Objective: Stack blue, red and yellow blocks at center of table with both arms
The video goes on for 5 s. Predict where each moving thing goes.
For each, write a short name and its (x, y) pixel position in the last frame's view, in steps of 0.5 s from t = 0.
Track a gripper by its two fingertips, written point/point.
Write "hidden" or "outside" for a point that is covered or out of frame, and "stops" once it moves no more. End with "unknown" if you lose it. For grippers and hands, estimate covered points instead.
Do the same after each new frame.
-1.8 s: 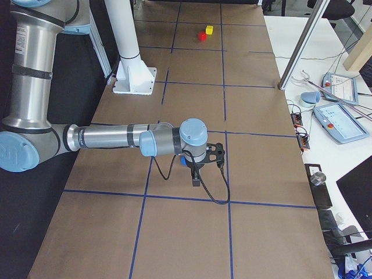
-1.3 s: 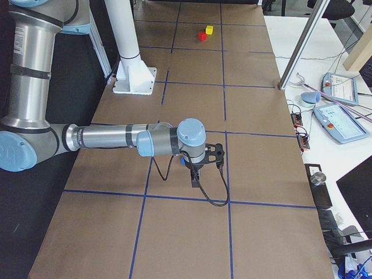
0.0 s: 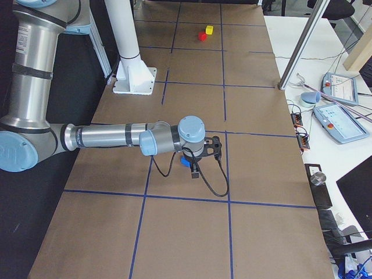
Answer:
blue block: (186, 161) (187, 161) (188, 161) (188, 160) (188, 160) (191, 144) (196, 118) (200, 93) (201, 83) stops
robot's right gripper: (193, 154)/(195, 173) (193, 147)/(190, 163) (191, 148)/(185, 163) (188, 151)/(182, 164) (187, 153)/(182, 165) (191, 150)/(187, 157) (201, 117)/(199, 124) (199, 87)/(198, 94) (201, 78)/(200, 84) stops

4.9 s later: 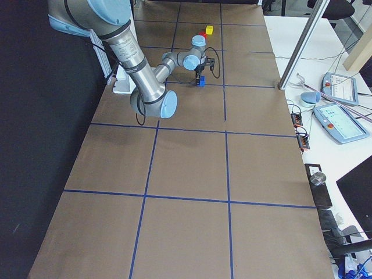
robot's left gripper: outside/(199, 0) outside/(199, 1) outside/(199, 2) (206, 12)/(202, 16) (208, 28)/(202, 32) (206, 32)/(200, 36) (203, 33)/(197, 37) (202, 35)/(198, 37) (205, 35)/(202, 37) (199, 50)/(197, 53) (199, 65)/(197, 70)
robot's right gripper: (199, 79)/(198, 84) (198, 74)/(198, 83) (207, 60)/(206, 71) (208, 73)/(206, 85) (205, 84)/(205, 97) (205, 86)/(205, 99) (205, 86)/(205, 99) (205, 87)/(205, 100) (206, 87)/(206, 100) (208, 89)/(208, 102) (208, 91)/(208, 104)

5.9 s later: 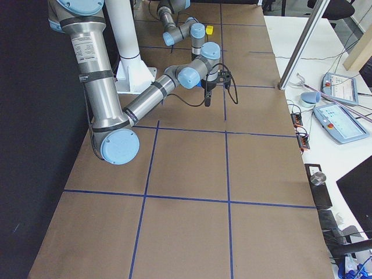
robot's left gripper: (197, 73)/(196, 78) (198, 73)/(198, 78) (200, 73)/(199, 78) (200, 73)/(199, 78) (201, 69)/(200, 77) (208, 53)/(206, 61) (213, 34)/(209, 41) (215, 23)/(211, 29) (216, 23)/(213, 28) (213, 21)/(211, 26) (211, 21)/(210, 27)

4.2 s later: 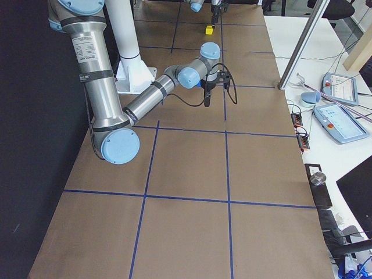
robot's left gripper: (215, 22)/(212, 27) (212, 21)/(210, 26) (211, 22)/(210, 27) (209, 25)/(207, 30) (208, 29)/(207, 32) (212, 28)/(211, 31) (207, 42)/(206, 45) (202, 57)/(202, 62) (201, 64)/(201, 69) stops

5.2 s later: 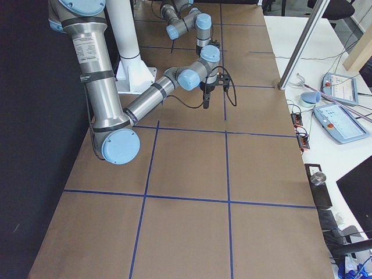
robot's left gripper: (201, 67)/(200, 72) (201, 67)/(201, 72) (202, 67)/(201, 72) (202, 67)/(201, 72) (202, 64)/(201, 72) (201, 51)/(200, 58) (202, 29)/(198, 35) (204, 8)/(199, 13) outside/(197, 1) outside outside
robot's right gripper: (206, 94)/(205, 108) (206, 94)/(205, 107) (206, 94)/(205, 107) (206, 94)/(205, 107) (206, 93)/(205, 106) (207, 96)/(206, 110) (210, 113)/(210, 128) (204, 137)/(204, 154) (194, 156)/(194, 175) (189, 168)/(190, 188) (193, 170)/(195, 190)

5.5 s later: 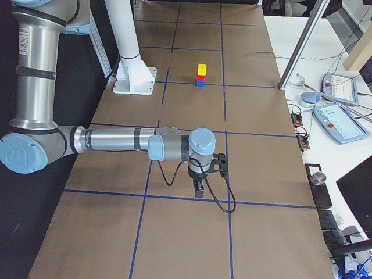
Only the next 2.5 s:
robot's right gripper: (195, 174)/(197, 193) (194, 174)/(197, 194) (195, 167)/(199, 186) (189, 166)/(193, 185) (186, 168)/(189, 188) (186, 169)/(188, 188)

